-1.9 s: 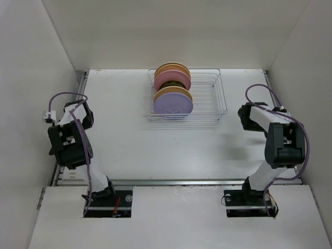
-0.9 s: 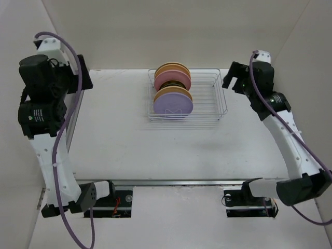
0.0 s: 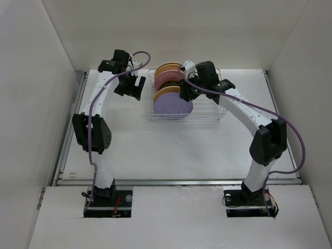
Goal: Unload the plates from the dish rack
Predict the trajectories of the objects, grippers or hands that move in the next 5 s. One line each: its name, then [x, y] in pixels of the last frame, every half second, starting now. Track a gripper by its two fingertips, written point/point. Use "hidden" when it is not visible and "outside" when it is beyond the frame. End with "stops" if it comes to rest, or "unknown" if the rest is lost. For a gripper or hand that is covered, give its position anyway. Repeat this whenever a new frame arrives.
purple plate: [173, 105] [173, 104] [175, 99] [178, 144] [179, 180] [175, 181] [168, 169] [159, 153] [156, 150] stops
plain yellow plate: [173, 99] [172, 99] [171, 100] [172, 100] [172, 100] [172, 100] [172, 100] [172, 100] [172, 99] [173, 96] [176, 82]
robot's left gripper: [124, 95]/[140, 99] [139, 99]/[149, 101] [146, 105]/[148, 105] [139, 99]/[149, 99] [128, 97]/[141, 100] [122, 108]/[135, 112] [119, 108]/[132, 112] [138, 92]/[149, 97] [151, 86]/[159, 92] [156, 89]/[157, 90] [157, 77]/[158, 78]
robot's right gripper: [180, 96]/[184, 93] [182, 94]/[185, 92] [187, 91]/[189, 90] [199, 81]/[199, 81] [189, 143]/[200, 139] [186, 164]/[195, 162] [185, 163]/[185, 163] [169, 145]/[181, 143] [199, 101]/[215, 105] [219, 99]/[232, 104] [224, 101]/[225, 102]

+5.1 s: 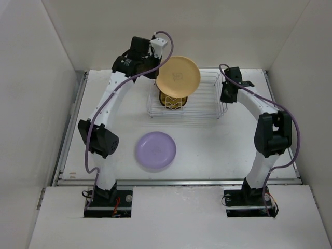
plain yellow plate: [178, 77] [158, 134] [156, 148] stops
small brown and yellow patterned plate: [173, 96] [173, 96] [173, 96] [173, 96] [173, 96] [168, 94] [171, 84] [179, 96] [190, 134] [197, 157] [197, 158]
robot's left gripper: [156, 73]/[158, 74] [142, 121]/[143, 122] [140, 133]/[143, 136] [137, 118]/[146, 124] [138, 98]/[149, 100] [149, 102]/[151, 102] [149, 102]/[150, 102] [147, 104]/[149, 104] [137, 99]/[147, 98] [159, 83]/[167, 89] [158, 87]/[164, 91]
robot's right gripper: [224, 101]/[225, 101] [218, 98]/[231, 100] [214, 90]/[228, 91] [194, 84]/[206, 81] [179, 89]/[182, 87] [179, 90]/[179, 90] [185, 83]/[185, 83] [195, 89]/[195, 89] [210, 157]/[210, 157] [207, 160]/[214, 163] [210, 128]/[222, 133]

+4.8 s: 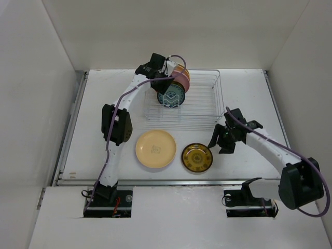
small teal patterned plate: [171, 95] [171, 95] [171, 95] [173, 93] [176, 84] [196, 117] [197, 147] [197, 156] stops
small brown and yellow patterned plate: [172, 92] [172, 92] [172, 92] [172, 92] [172, 93] hidden [172, 93] [172, 93] [172, 93] [169, 91] [167, 86]
robot's left gripper: [156, 86]/[164, 92] [159, 87]/[165, 91] [160, 91]/[164, 94] [162, 92]/[163, 93] [162, 80]/[164, 81] [183, 110]/[184, 112] [184, 141]/[185, 143] [186, 136]/[190, 144] [138, 89]/[150, 90] [148, 106]/[150, 106] [149, 106]/[150, 106]
robot's right gripper: [208, 148]/[218, 153] [217, 100]/[231, 106] [220, 97]/[232, 101] [218, 98]/[224, 100] [218, 102]/[223, 103] [219, 100]/[224, 102] [219, 102]/[227, 105] [219, 99]/[228, 101] [184, 83]/[192, 80] [175, 86]/[181, 83] [179, 85]/[179, 85]

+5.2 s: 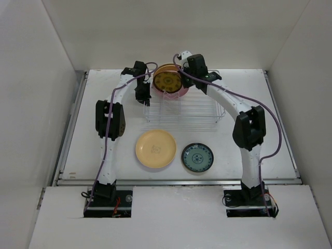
small brown and yellow patterned plate: [168, 82] [182, 106] [194, 135] [197, 156] stops
pink plate: [171, 85] [171, 85] [171, 85] [171, 85] [171, 84] [171, 82] [172, 80] [169, 86] [163, 104] [155, 131] [155, 146]
robot's left gripper: [149, 106]/[150, 106] [145, 108]/[151, 107] [141, 94]/[152, 95] [149, 84]/[159, 89] [151, 81]/[161, 86] [154, 81]/[156, 83] [153, 79]/[155, 80] [151, 72]/[153, 73] [144, 78]/[146, 79] [139, 124]/[139, 125] [137, 131]/[142, 138]
robot's right gripper: [181, 82]/[181, 82] [189, 84]/[189, 84] [209, 141]/[209, 141] [206, 155]/[217, 159] [208, 124]/[221, 127] [210, 107]/[224, 109] [209, 108]/[223, 110] [209, 110]/[223, 112] [206, 100]/[219, 101] [191, 77]/[199, 77] [183, 70]/[192, 69]

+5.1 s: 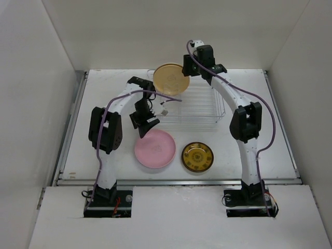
plain yellow plate: [171, 80] [169, 77] [169, 77] [169, 79] [169, 79] [169, 79] [169, 79] [169, 78] [169, 76] [170, 71] [172, 85]
robot's left gripper: [137, 129]/[142, 137] [133, 98]/[144, 102] [141, 102]/[142, 103] [142, 103]/[143, 103] [142, 103]/[143, 103] [142, 103]/[143, 103] [142, 103]/[143, 103] [142, 103]/[143, 103] [141, 103]/[142, 103] [141, 103]/[142, 103] [135, 103]/[143, 103]
robot's right gripper: [182, 71]/[190, 70] [185, 74]/[186, 73] [184, 75]/[187, 75] [183, 69]/[185, 69] [181, 75]/[183, 75] [178, 76]/[185, 74] [180, 72]/[183, 71] [183, 72]/[184, 72] [186, 74]/[186, 74] [189, 63]/[189, 63] [194, 76]/[194, 76]

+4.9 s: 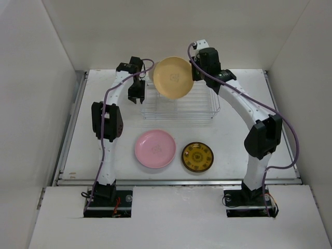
plain yellow plate: [174, 78] [163, 119] [157, 140] [156, 148] stops
cream plate: [166, 74] [167, 73] [167, 74] [168, 76] [168, 75] [168, 73] [169, 72] [167, 63] [163, 59] [159, 117] [155, 146]
robot's left gripper: [137, 103]/[142, 103] [132, 104]/[144, 103] [130, 102]/[144, 102] [137, 80]/[152, 83] [152, 67]/[161, 72] [152, 65]/[162, 72] [156, 64]/[158, 66] [149, 63]/[151, 64] [148, 50]/[150, 50] [146, 107]/[146, 108] [146, 129]/[148, 136]
robot's right gripper: [193, 72]/[193, 72] [184, 109]/[184, 109] [168, 132]/[174, 128] [182, 96]/[196, 93] [218, 88]/[231, 91] [213, 92]/[225, 94] [212, 92]/[224, 93] [216, 93]/[217, 93] [215, 95]/[215, 95] [215, 97]/[215, 97] [213, 99]/[213, 99]

